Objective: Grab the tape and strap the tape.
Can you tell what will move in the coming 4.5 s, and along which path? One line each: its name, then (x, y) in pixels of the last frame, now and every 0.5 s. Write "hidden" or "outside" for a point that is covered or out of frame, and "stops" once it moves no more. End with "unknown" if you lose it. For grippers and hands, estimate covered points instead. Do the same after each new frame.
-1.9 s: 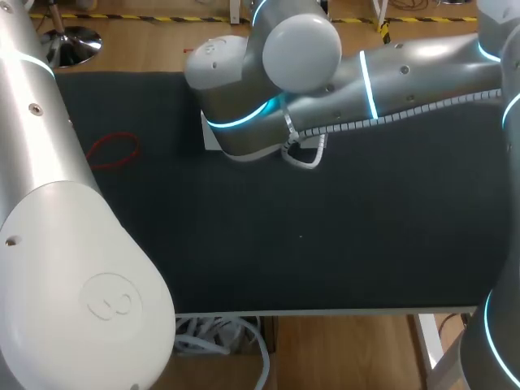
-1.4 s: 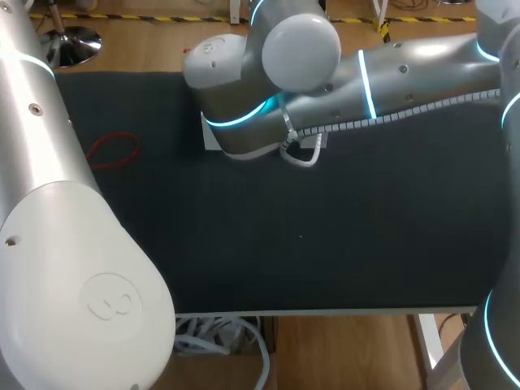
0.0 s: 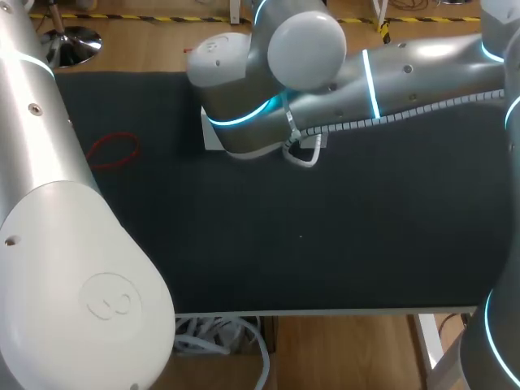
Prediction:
thin red strap: hidden hidden hidden hidden hidden (289, 60) (290, 60) (281, 66) (259, 78) (237, 90)

